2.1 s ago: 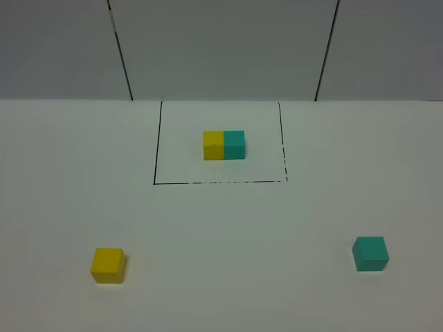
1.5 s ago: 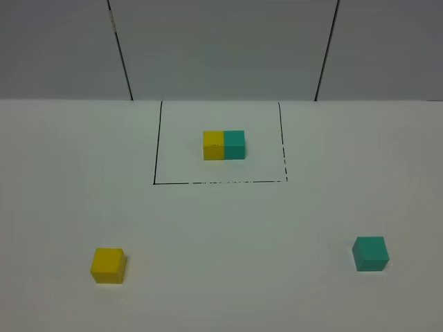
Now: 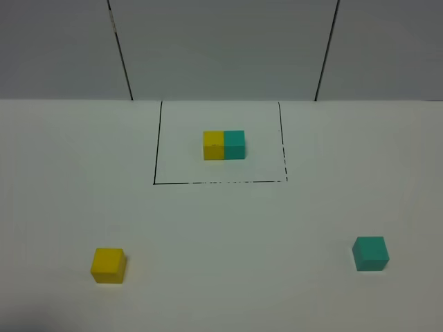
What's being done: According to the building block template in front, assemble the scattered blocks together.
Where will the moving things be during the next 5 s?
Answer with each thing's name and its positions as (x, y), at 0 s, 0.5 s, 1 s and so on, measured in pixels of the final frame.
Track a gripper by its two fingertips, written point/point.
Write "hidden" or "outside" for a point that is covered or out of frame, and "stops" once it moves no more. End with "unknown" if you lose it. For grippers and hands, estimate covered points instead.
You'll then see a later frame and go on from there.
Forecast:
yellow cube: (109, 266) (109, 266) (109, 266) (109, 266) (109, 266) (109, 266) (107, 266) (103, 256) (127, 225) (176, 196) (218, 219)
left gripper: outside (2, 274)/(44, 264) (22, 272)/(84, 266) (56, 272)/(116, 269) (80, 269)/(137, 268) (82, 279)/(137, 278) (88, 280)/(129, 280) (87, 267)/(118, 271) (118, 228)/(132, 245) (176, 191)/(166, 224) (216, 213)/(208, 246)

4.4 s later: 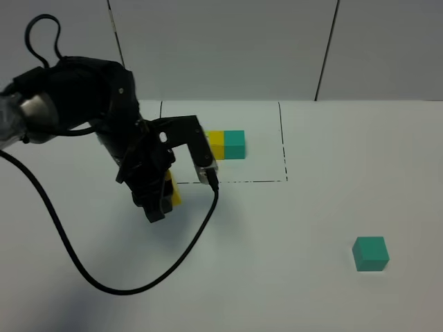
yellow cube: (166, 190) (213, 218) (232, 220) (238, 220) stops
left gripper: (167, 185)/(156, 219) (211, 212)/(204, 245) (228, 213)/(221, 245) (234, 214)/(227, 246) (233, 216)/(227, 249) (234, 215)/(232, 249) (233, 211)/(232, 251) (225, 193)/(227, 240) (203, 161)/(219, 201) (24, 155)/(80, 159) (0, 207)/(0, 207)

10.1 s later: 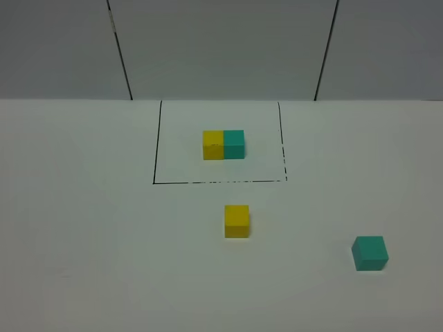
teal cube: (370, 254) (370, 254) (370, 254) (370, 254) (370, 254) (370, 254) (374, 253) (380, 252) (361, 231) (327, 212) (300, 214)
right gripper: outside (425, 253)/(442, 255) (369, 258)/(433, 256) (348, 258)/(412, 255) (342, 262)/(406, 259) (342, 268)/(405, 265) (351, 269)/(401, 266) (364, 268)/(396, 265) (350, 253)/(372, 236) (326, 238)/(331, 207) (308, 240)/(302, 207)

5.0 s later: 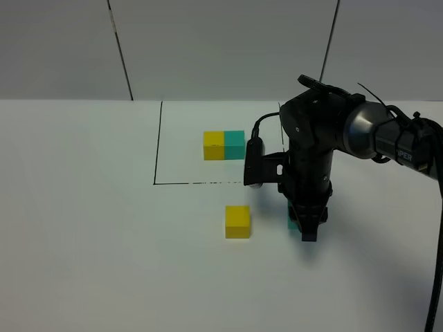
teal cube: (301, 214) (289, 218) (277, 222) (271, 223) (269, 222) (266, 223) (265, 224) (265, 223) (263, 222) stops
right gripper: (309, 239)/(302, 207) (298, 244)/(292, 211) (287, 249)/(281, 215) (281, 251)/(274, 216) (279, 250)/(272, 215) (277, 252)/(270, 216) (276, 252)/(269, 217) (277, 252)/(268, 217) (276, 251)/(267, 216) stops

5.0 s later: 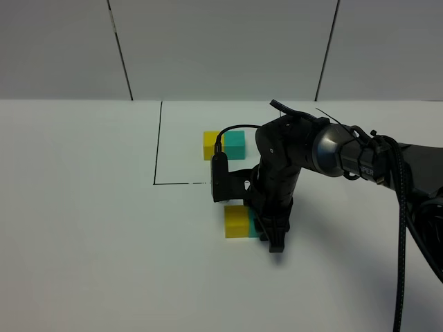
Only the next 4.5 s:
right gripper: (276, 250)/(264, 215) (267, 246)/(260, 198) (268, 196)/(285, 155) outside outside outside outside outside outside outside

